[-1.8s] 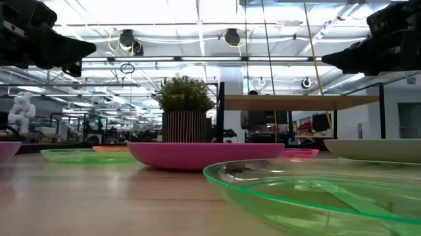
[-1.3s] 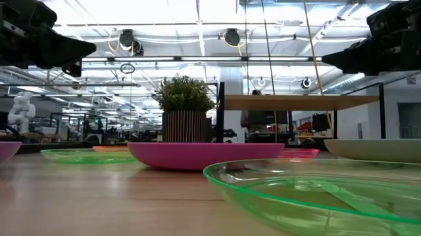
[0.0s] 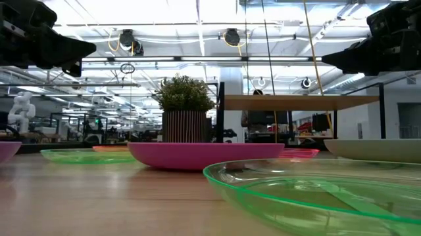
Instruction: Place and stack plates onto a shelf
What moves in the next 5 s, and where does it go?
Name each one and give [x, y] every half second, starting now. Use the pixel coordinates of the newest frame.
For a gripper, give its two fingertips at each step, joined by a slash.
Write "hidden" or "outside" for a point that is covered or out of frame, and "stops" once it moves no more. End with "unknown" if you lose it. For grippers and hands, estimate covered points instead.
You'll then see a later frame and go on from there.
robot's left gripper: [95, 48]/[95, 48] [95, 48]/[95, 48] [95, 48]/[95, 48] [95, 48]/[95, 48] [95, 48]/[95, 48] [95, 48]/[95, 48] [95, 48]/[95, 48] [95, 48]/[95, 48] [95, 48]/[95, 48] [95, 31]/[95, 30] outside
robot's right gripper: [324, 62]/[324, 62] [324, 62]/[324, 62] [324, 62]/[324, 62] [324, 62]/[324, 62] [324, 63]/[324, 63] [329, 52]/[329, 52] [327, 2]/[327, 2] outside outside [313, 7]/[313, 7] [314, 23]/[314, 23]

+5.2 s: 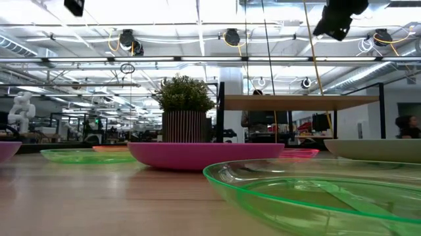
pale green opaque plate: [383, 150] [383, 150] [383, 150] [383, 150] [383, 150] [383, 150] [383, 150] [383, 150] [385, 143] [376, 107] [367, 72]
robot's left gripper: outside outside [145, 5]/[145, 5] [156, 14]/[156, 14] [160, 2]/[159, 1] outside stops
robot's right gripper: [315, 35]/[315, 35] [328, 44]/[328, 44] [346, 37]/[346, 37] [382, 60]/[381, 62] outside outside outside outside outside outside outside

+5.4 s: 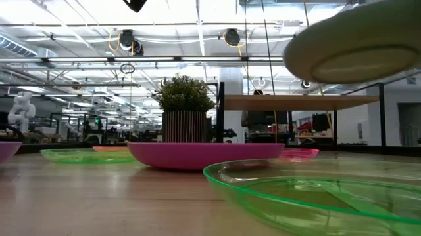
pale green opaque plate: [360, 43] [342, 37] [306, 24] [312, 38] [316, 57] [319, 75] [323, 82] [323, 86] stops
robot's right gripper: outside [378, 25]/[378, 25] [330, 18]/[330, 18] [324, 24]/[324, 24] [337, 58]/[337, 58] [338, 72]/[338, 72] [338, 82]/[338, 82] [338, 87]/[338, 87] [339, 87]/[338, 86] [339, 87]/[338, 86] [338, 87]/[335, 84]

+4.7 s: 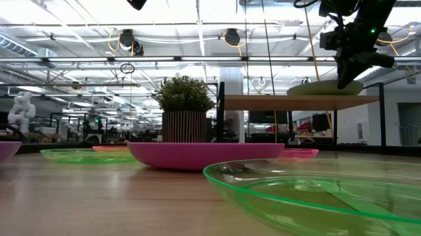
robot's left gripper: outside outside outside outside outside [135, 39]/[135, 38] [120, 89]/[119, 89] [104, 128]/[102, 127] [102, 117]/[97, 115] [91, 122]/[85, 120] [81, 134]/[74, 134]
robot's right gripper: [339, 87]/[338, 86] [339, 85]/[335, 81] [340, 76]/[336, 74] [324, 52]/[320, 56] [327, 47]/[314, 55] [332, 59]/[316, 65] [353, 55]/[331, 66] [327, 51]/[310, 59] [325, 47]/[308, 56] [319, 40]/[303, 49] [318, 41]/[302, 50]

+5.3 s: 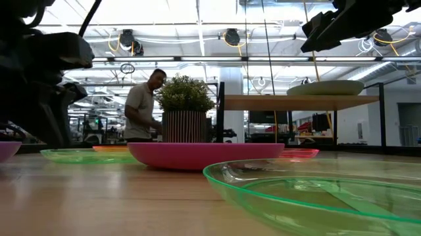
transparent green plate: [91, 156] [91, 156] [94, 156] [97, 155] [106, 138] [140, 98] [182, 67] [210, 37] [237, 54] [258, 74] [259, 80]
robot's left gripper: [67, 146]/[59, 147] [63, 157]/[54, 160] [69, 154]/[60, 158] [63, 157]/[62, 157] [74, 133]/[73, 133] [116, 91]/[115, 91] [164, 63]/[163, 63] [195, 37]/[195, 37] [231, 57]/[231, 57] [254, 75]/[254, 75] [260, 76]/[260, 76]
robot's right gripper: [318, 41]/[302, 50] [318, 41]/[302, 50] [318, 41]/[302, 50] [317, 41]/[302, 50] [309, 45]/[296, 52] [309, 45]/[297, 52] [316, 41]/[304, 52] [338, 56]/[330, 65] [344, 53]/[335, 61] [352, 51]/[342, 60] [364, 47]/[351, 57]

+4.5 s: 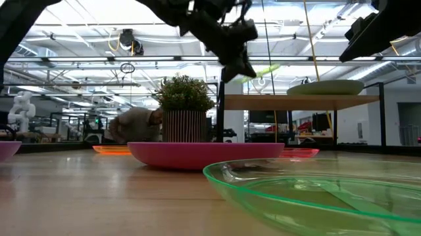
transparent green plate: [258, 74] [259, 80] [260, 86] [261, 90] [261, 92] stops
robot's left gripper: [254, 75]/[254, 75] [260, 76]/[260, 76] [257, 89]/[257, 89] [253, 93]/[253, 93] [253, 91]/[253, 93] [255, 87]/[256, 90] [242, 56]/[244, 58] [183, 53]/[184, 52] [147, 42]/[147, 40] [135, 45]/[134, 43] [135, 46]/[134, 44]
robot's right gripper: [352, 51]/[342, 60] [364, 47]/[351, 57] [369, 63]/[356, 71] [370, 61]/[357, 70] [370, 61]/[357, 69] [370, 61]/[357, 70] [365, 59]/[353, 68] [336, 53]/[331, 60] [271, 27]/[274, 28] [258, 48]/[258, 48] [252, 85]/[252, 85]

